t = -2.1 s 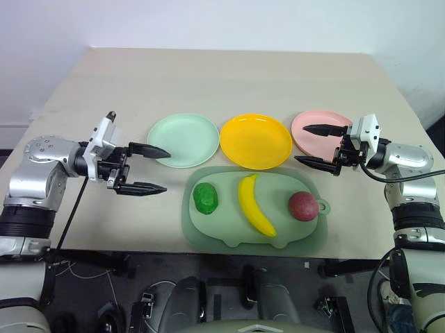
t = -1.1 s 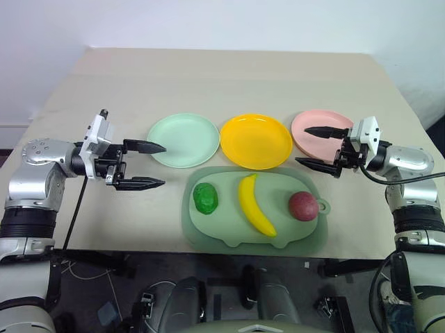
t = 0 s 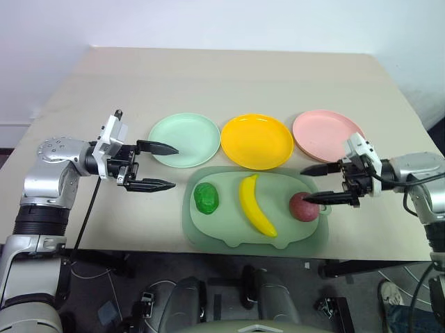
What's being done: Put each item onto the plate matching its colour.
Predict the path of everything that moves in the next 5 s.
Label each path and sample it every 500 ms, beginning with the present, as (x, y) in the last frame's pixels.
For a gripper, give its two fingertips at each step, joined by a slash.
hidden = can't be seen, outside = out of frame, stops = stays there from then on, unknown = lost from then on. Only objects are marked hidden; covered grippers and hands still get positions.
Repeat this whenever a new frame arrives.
dark red round fruit: (303, 206) (302, 207) (301, 197) (302, 151) (327, 138) (334, 137) hidden hidden (335, 139) stops
right gripper: (300, 173)/(303, 198) (293, 191)/(296, 219) (290, 184)/(292, 208) (297, 138)/(291, 158) (324, 128)/(307, 139) (296, 92)/(282, 114) (272, 140)/(259, 160) (258, 162)/(244, 177) (251, 180)/(235, 191) (265, 179)/(246, 189) (248, 183)/(238, 187)

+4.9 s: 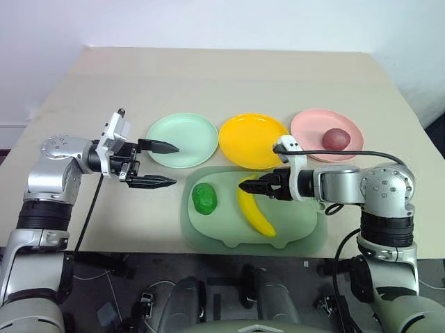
yellow banana: (251, 207) (251, 207) (251, 207) (253, 202) (244, 208) (234, 160) (261, 129) (263, 126) (240, 128) (239, 136) (238, 138)
left gripper: (179, 150)/(177, 181) (179, 149)/(177, 180) (179, 148)/(178, 178) (179, 146)/(178, 177) (180, 146)/(179, 178) (179, 146)/(178, 178) (179, 146)/(178, 178) (180, 145)/(179, 176) (179, 145)/(178, 177) (181, 146)/(180, 177) (189, 150)/(189, 179)
right gripper: (248, 181)/(238, 185) (250, 189)/(235, 194) (254, 189)/(233, 199) (255, 190)/(238, 200) (244, 198)/(229, 210) (237, 153)/(218, 163) (266, 126)/(247, 132) (267, 122)/(250, 128) (262, 119)/(241, 128) (276, 120)/(262, 140) (293, 156)/(292, 182)

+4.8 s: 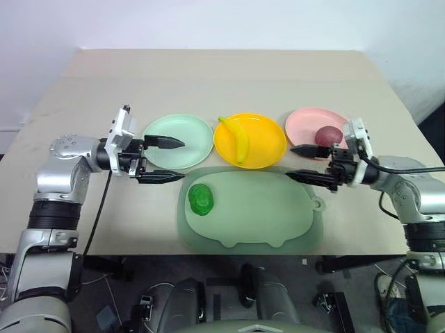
green lime: (202, 199) (202, 199) (202, 199) (203, 198) (205, 198) (206, 198) (206, 198) (209, 194) (210, 166) (191, 138) (179, 130)
left gripper: (185, 145)/(185, 176) (195, 157)/(196, 183) (201, 166)/(204, 198) (202, 172)/(205, 204) (205, 175)/(208, 206) (209, 178)/(212, 210) (209, 182)/(212, 211) (206, 184)/(209, 207) (201, 160)/(208, 179) (182, 137)/(192, 150) (172, 131)/(183, 142)
right gripper: (290, 149)/(285, 173) (298, 166)/(303, 196) (292, 163)/(296, 192) (289, 161)/(292, 190) (293, 163)/(299, 196) (300, 163)/(308, 198) (303, 163)/(312, 197) (302, 161)/(311, 195) (301, 161)/(310, 193) (299, 159)/(308, 192) (298, 158)/(307, 191)

